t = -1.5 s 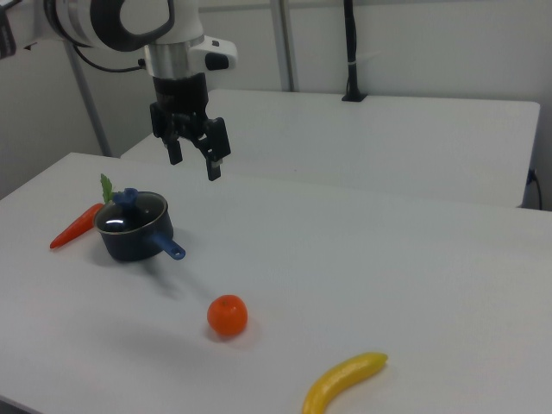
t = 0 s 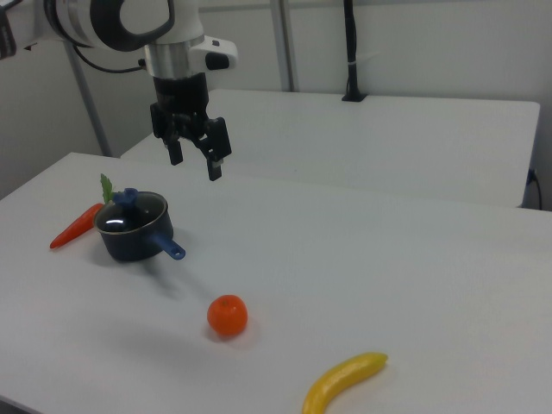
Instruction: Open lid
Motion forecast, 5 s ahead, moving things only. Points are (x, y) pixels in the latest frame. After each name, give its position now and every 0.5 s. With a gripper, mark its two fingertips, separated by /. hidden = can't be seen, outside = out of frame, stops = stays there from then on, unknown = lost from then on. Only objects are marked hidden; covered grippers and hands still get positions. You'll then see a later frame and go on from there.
gripper: (215, 179)/(179, 165) (215, 179)/(179, 165) (215, 179)/(179, 165) (215, 179)/(180, 165) (217, 181)/(182, 167) (232, 189)/(200, 175) (230, 197)/(199, 183) (186, 189)/(161, 176) (150, 196)/(129, 183) (137, 193)/(118, 179) (133, 197)/(115, 183)

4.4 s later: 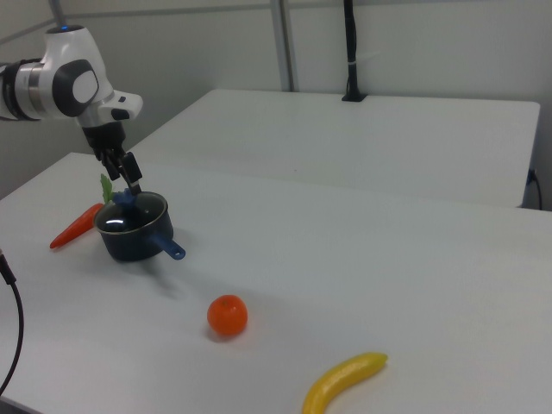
glass lid with blue knob: (131, 211) (131, 211) (131, 211) (132, 212) (134, 211) (146, 195) (188, 203) (253, 229) (258, 242) (259, 255) (260, 263)
gripper: (135, 194)/(116, 180) (134, 196)/(116, 182) (132, 204)/(115, 190) (134, 210)/(118, 197) (132, 208)/(121, 199) (136, 194)/(126, 184) (190, 184)/(179, 173) (256, 223)/(243, 211) (263, 252)/(250, 240) stops

